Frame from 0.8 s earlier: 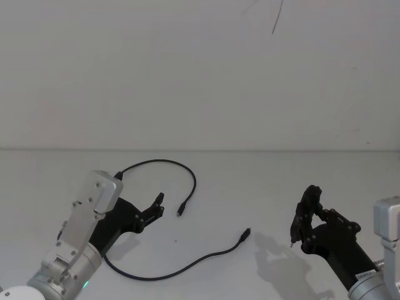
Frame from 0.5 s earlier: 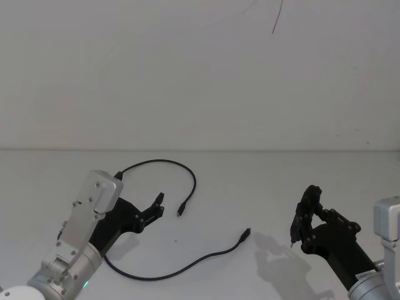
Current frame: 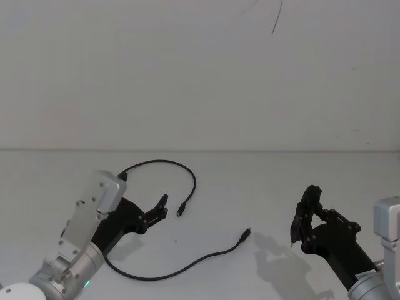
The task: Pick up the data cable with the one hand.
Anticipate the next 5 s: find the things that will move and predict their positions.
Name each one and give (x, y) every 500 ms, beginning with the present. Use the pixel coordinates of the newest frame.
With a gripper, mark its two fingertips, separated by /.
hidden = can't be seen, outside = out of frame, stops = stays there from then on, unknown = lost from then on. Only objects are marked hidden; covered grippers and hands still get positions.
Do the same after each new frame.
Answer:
left gripper: (126, 173)/(166, 195) (151, 183)/(187, 209) (179, 204)/(210, 234) (202, 227)/(227, 260) (209, 241)/(231, 274) (211, 244)/(232, 275) (216, 248)/(231, 271) (220, 254)/(225, 264) (220, 253)/(222, 258) (217, 250)/(219, 256) (213, 252)/(215, 258)

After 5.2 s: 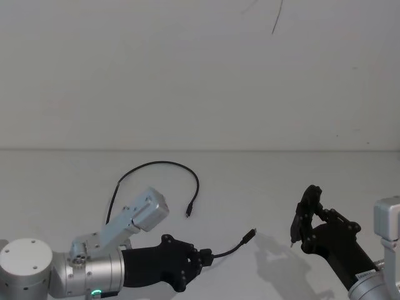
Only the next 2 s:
black test pen: (304, 214) (296, 210) (284, 205) (283, 197) (277, 193)
right gripper: (301, 207)/(312, 200) (293, 201)/(305, 195) (283, 196)/(294, 191) (282, 188)/(293, 183) (277, 184)/(288, 179)

